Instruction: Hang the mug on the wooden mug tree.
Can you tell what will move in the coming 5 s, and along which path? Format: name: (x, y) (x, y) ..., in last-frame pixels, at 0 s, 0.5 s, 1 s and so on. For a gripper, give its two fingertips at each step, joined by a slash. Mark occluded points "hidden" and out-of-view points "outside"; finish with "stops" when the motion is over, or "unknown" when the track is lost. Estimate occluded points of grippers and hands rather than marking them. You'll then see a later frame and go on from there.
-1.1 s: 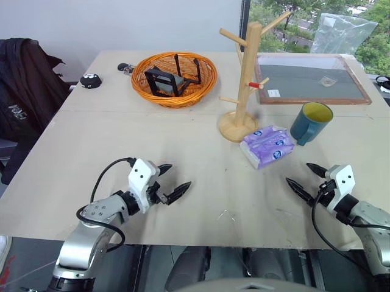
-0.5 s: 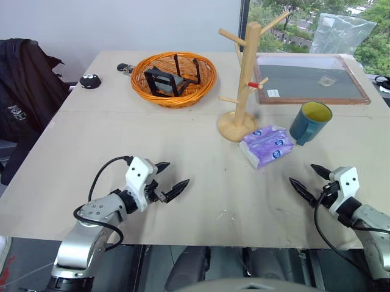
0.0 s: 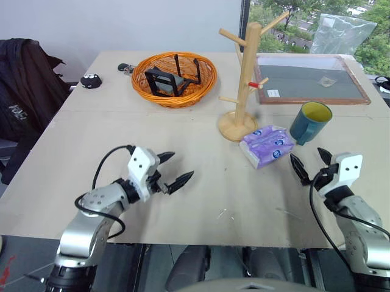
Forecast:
teal mug with yellow interior: (311, 123) (311, 122) (311, 122) (311, 123) (304, 126) (305, 126) (303, 126) (291, 130) (287, 131) (276, 133) (268, 137)
purple tissue pack: (267, 147) (265, 146) (263, 146) (263, 146) (261, 145) (261, 145) (261, 145) (253, 151) (250, 152) (240, 157) (231, 161)
left gripper: (175, 153)/(194, 171) (198, 133)/(215, 158) (219, 127)/(232, 159) (224, 128)/(237, 160) (223, 125)/(237, 156) (222, 125)/(236, 156) (221, 125)/(235, 156) (215, 128)/(230, 158) (215, 128)/(231, 158) (214, 127)/(229, 157) (211, 130)/(226, 158)
right gripper: (290, 153)/(317, 147) (299, 140)/(327, 140) (311, 134)/(339, 139) (314, 134)/(341, 139) (313, 136)/(338, 140) (318, 135)/(340, 133) (316, 119)/(333, 108) (303, 127)/(317, 117) (299, 127)/(315, 115) (285, 128)/(296, 114) (278, 128)/(285, 116)

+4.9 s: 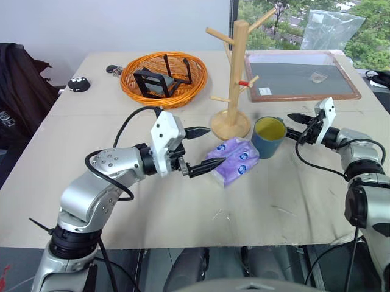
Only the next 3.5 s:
teal mug with yellow interior: (269, 137) (266, 135) (260, 126) (254, 112) (247, 101) (250, 102) (247, 105) (253, 104)
left gripper: (211, 130)/(226, 158) (210, 130)/(226, 159) (202, 124)/(220, 152) (189, 115)/(211, 141) (178, 108)/(203, 132) (175, 110)/(202, 134) (176, 106)/(202, 131) (180, 108)/(206, 133)
right gripper: (279, 129)/(287, 115) (276, 125)/(278, 121) (271, 112)/(271, 109) (264, 93)/(265, 90) (257, 79)/(257, 75) (260, 83)/(260, 79) (257, 90)/(261, 78) (281, 88)/(297, 68)

